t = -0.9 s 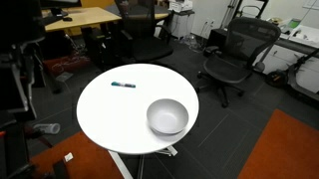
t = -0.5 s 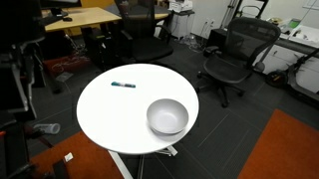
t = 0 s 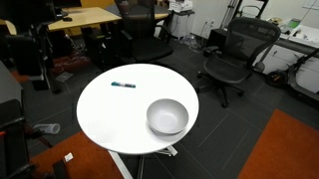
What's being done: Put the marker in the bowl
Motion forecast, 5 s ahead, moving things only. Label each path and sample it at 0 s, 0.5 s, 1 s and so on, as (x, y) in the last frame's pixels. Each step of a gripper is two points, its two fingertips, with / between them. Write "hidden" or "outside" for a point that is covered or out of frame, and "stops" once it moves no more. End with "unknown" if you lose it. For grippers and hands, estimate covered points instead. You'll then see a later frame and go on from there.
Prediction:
gripper: (45, 89)/(49, 69) (58, 59)/(66, 47) (85, 59)/(92, 48) (104, 66)/(108, 56) (112, 72)/(114, 62) (117, 79)/(119, 70) (119, 84)/(121, 75) (123, 86)/(124, 77) (122, 86)/(124, 78) (124, 88)/(125, 83) (127, 86)/(127, 85)

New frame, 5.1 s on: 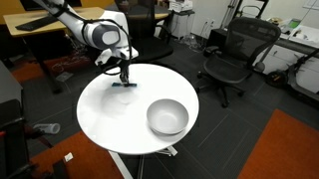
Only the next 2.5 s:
teal marker: (124, 85) (132, 78) (145, 83) (157, 95) (161, 106) (164, 117)
gripper: (127, 86)/(127, 84) (135, 79)/(136, 78) (148, 85)/(149, 83) (160, 98)/(160, 95) (169, 102)/(169, 99) (172, 107)/(171, 98)

